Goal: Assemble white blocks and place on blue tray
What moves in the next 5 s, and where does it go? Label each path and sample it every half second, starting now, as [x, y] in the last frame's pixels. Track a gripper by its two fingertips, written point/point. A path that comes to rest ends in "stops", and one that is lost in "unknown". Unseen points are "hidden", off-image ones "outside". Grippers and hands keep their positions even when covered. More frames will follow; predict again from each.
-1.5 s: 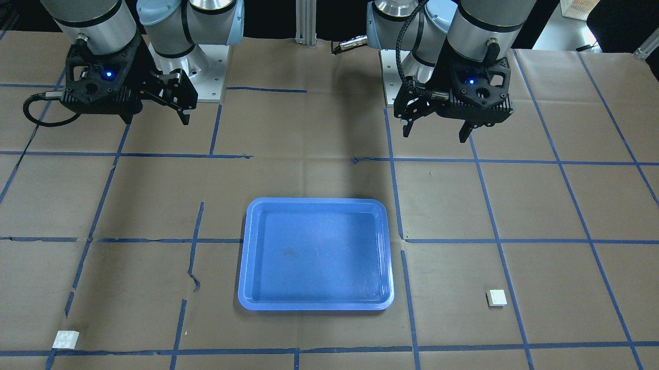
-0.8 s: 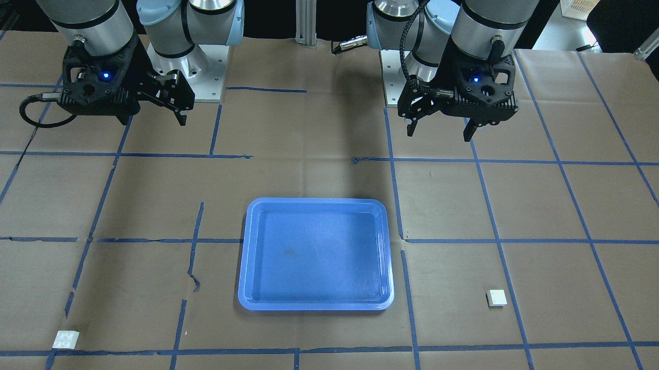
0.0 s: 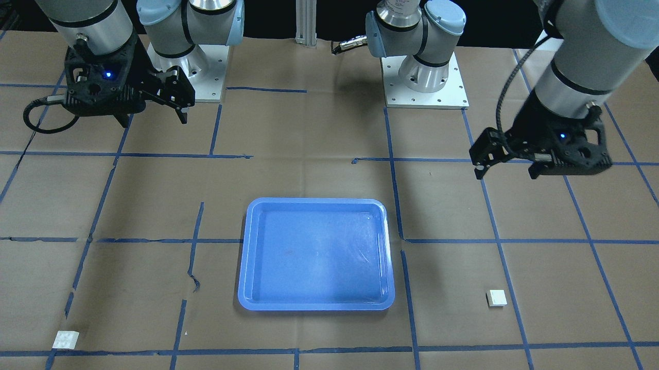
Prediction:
white block: [496, 298] [496, 298] [496, 298] [498, 299] [493, 296] [484, 291] [451, 279] [402, 262] [353, 245] [329, 240] [325, 243]
robot's left gripper: [526, 175]/[477, 176] [542, 251]/[498, 250] [525, 298]/[484, 296] [513, 302]/[475, 300] [506, 301]/[486, 300] [503, 298]/[488, 297] [436, 269]/[421, 264] [362, 244]/[349, 236] [333, 241]/[326, 229] [323, 249]/[323, 236] [323, 251]/[322, 238]
robot's right gripper: [184, 121]/[131, 124] [170, 136]/[117, 154] [113, 166]/[69, 204] [11, 229]/outside [10, 268]/outside [39, 289]/[23, 337] [54, 306]/[39, 352] [63, 308]/[49, 353] [68, 311]/[56, 351] [70, 320]/[62, 345] [66, 325]/[61, 342]

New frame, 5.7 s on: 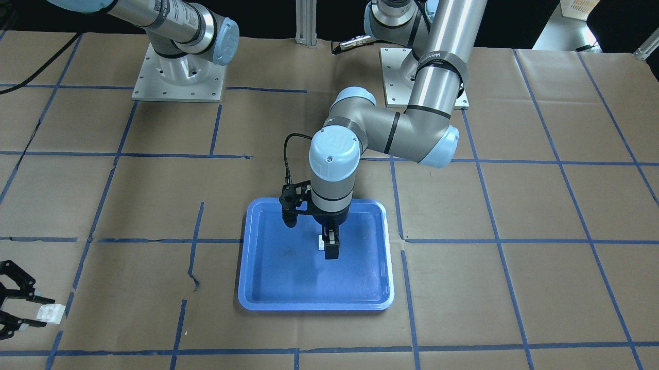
white block: [50, 313] [126, 293] [202, 272] [254, 259] [292, 249] [303, 247] [310, 245] [311, 245] stops
robot's left gripper: [329, 252]/[327, 218] [371, 204]/[361, 168] [415, 153]/[393, 119] [450, 137]/[402, 122] [462, 135]/[409, 134] [463, 141]/[410, 141] [464, 141]/[411, 141] stops
robot's right gripper: [55, 303]/[48, 322] [124, 260]/[119, 277] [202, 258]/[197, 274] [264, 251]/[259, 266] [294, 242]/[291, 255] [309, 239]/[306, 252] [310, 239]/[308, 251] stops

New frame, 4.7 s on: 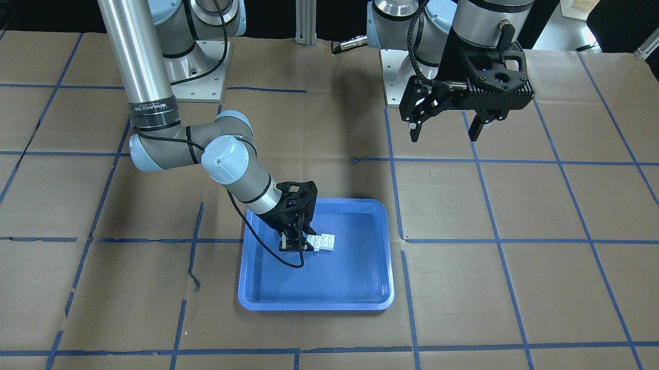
robot's right gripper: [314, 236]/[311, 248] [314, 235]/[311, 248] [316, 234]/[314, 246] [318, 232]/[316, 244] [319, 232]/[316, 244] [319, 233]/[316, 245] [319, 231]/[316, 246] [318, 226]/[312, 252] [306, 224]/[293, 256] [278, 209]/[255, 240] [253, 187]/[221, 211]

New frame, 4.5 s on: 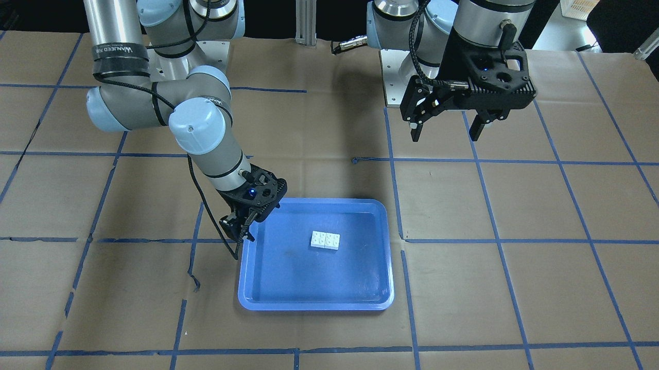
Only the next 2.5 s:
robot's right gripper: [276, 207]/[253, 237] [251, 186]/[218, 209] [228, 172]/[185, 183] [207, 154]/[160, 161] [190, 146]/[141, 150] [189, 139]/[139, 141]

